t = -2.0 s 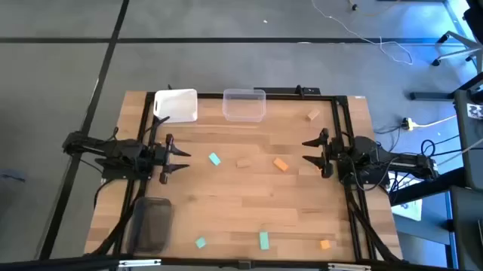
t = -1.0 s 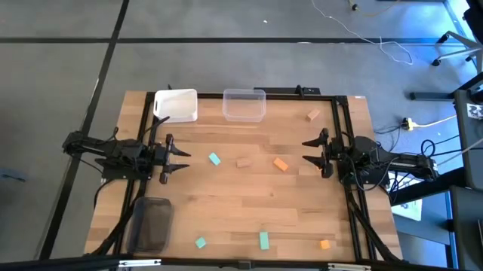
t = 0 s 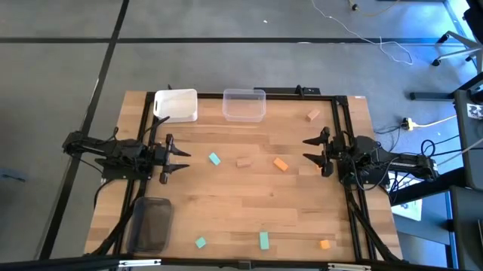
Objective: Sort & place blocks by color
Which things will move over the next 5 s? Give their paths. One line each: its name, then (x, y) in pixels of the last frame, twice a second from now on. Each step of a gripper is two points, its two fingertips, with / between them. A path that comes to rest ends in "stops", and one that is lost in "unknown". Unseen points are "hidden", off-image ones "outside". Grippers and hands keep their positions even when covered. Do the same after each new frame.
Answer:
robot's left gripper: (191, 157)/(190, 166) (191, 157)/(190, 166) (189, 147)/(189, 155) (184, 134)/(186, 143) (184, 133)/(186, 140) (184, 133)/(186, 140) (184, 133)/(186, 141) (179, 129)/(181, 138) (182, 129)/(185, 138) stops
robot's right gripper: (303, 154)/(303, 142) (307, 140)/(309, 129) (309, 126)/(315, 116) (310, 128)/(316, 116) (301, 126)/(309, 117) (296, 132)/(303, 124) (284, 152)/(289, 143) (279, 162)/(285, 153) (277, 167)/(282, 157) (279, 169)/(284, 159) (280, 169)/(284, 161)

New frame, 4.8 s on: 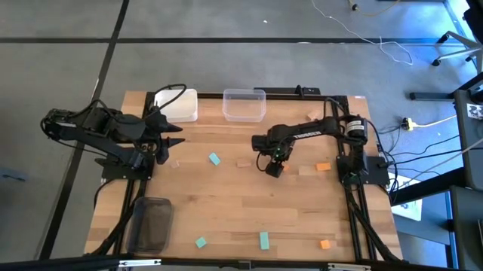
orange rectangular block: (281, 164) hidden hidden hidden hidden hidden hidden hidden (248, 112) stops
robot's left gripper: (183, 130)/(185, 139) (183, 130)/(185, 139) (182, 126)/(185, 135) (182, 122)/(186, 130) (183, 120)/(187, 127) (182, 118)/(187, 125) (182, 118)/(187, 125) (183, 121)/(187, 129) (188, 130)/(189, 139) (204, 152)/(199, 160) (215, 157)/(211, 164)
robot's right gripper: (280, 170)/(285, 160) (280, 166)/(283, 161) (267, 153)/(269, 148) (255, 114)/(258, 109) (253, 102)/(256, 98) (252, 112)/(255, 108) (248, 107)/(253, 100) (247, 96)/(250, 85) (263, 99)/(265, 86) (285, 103)/(286, 90) (292, 110)/(292, 96)

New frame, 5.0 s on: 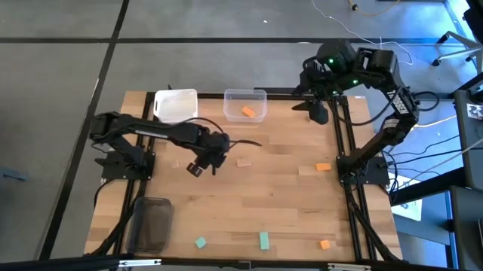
robot's left gripper: (215, 157)/(211, 164) (215, 155)/(210, 161) (217, 155)/(212, 161) (218, 156)/(213, 162) (217, 156)/(212, 162) (216, 157)/(213, 162) (218, 146)/(217, 151) (208, 109)/(210, 115) (188, 96)/(192, 100) (183, 109)/(188, 111) (181, 112)/(188, 116)

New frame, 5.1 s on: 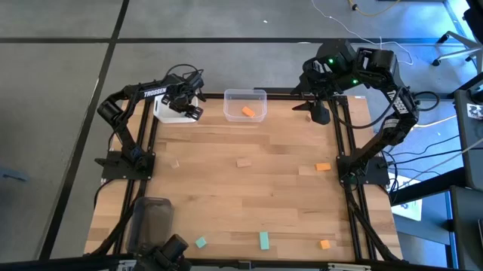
robot's left gripper: (181, 112)/(188, 116) (179, 110)/(186, 114) (174, 130)/(180, 137) (167, 155)/(171, 163) (171, 157)/(175, 165) (171, 157)/(175, 164) (172, 159)/(177, 166) (174, 162)/(177, 169) stops

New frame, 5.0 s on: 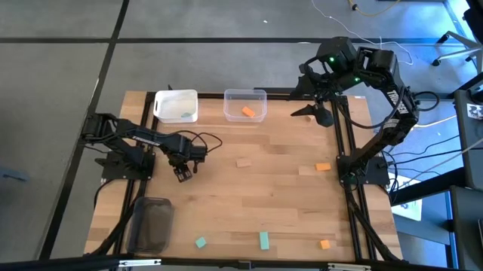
robot's left gripper: (176, 161)/(180, 169) (176, 164)/(179, 169) (184, 174)/(185, 180) (163, 206)/(165, 212) (154, 217)/(158, 222) (159, 214)/(163, 218) (159, 212)/(164, 217) (157, 210)/(164, 216) (158, 182)/(166, 189) (170, 148)/(177, 155) (170, 142)/(177, 149)
robot's right gripper: (291, 116)/(286, 102) (291, 116)/(286, 102) (291, 116)/(286, 102) (291, 116)/(286, 102) (291, 116)/(286, 101) (290, 115)/(285, 101) (290, 115)/(285, 100) (290, 115)/(285, 100) (287, 114)/(284, 99) (270, 125)/(266, 112) (257, 147)/(252, 136)

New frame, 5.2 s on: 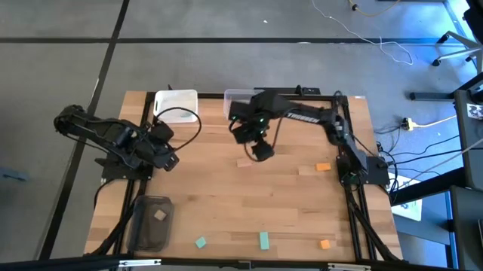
wooden rectangular block: (244, 163) (244, 163) hidden hidden hidden hidden hidden hidden hidden hidden (177, 128)
robot's left gripper: (170, 141)/(176, 149) (165, 136)/(171, 143) (159, 129)/(163, 138) (155, 127)/(158, 136) (154, 127)/(158, 136) (154, 127)/(158, 136) (154, 127)/(158, 135) (154, 127)/(158, 135) (155, 128)/(160, 136) (159, 122)/(164, 130) (169, 125)/(173, 135)
robot's right gripper: (254, 156)/(249, 145) (243, 170)/(238, 160) (237, 166)/(235, 155) (242, 168)/(240, 158) (243, 170)/(241, 160) (238, 166)/(237, 160) (214, 152)/(214, 146) (199, 139)/(200, 132) (191, 135)/(192, 128) (180, 130)/(181, 122) (174, 131)/(174, 123)

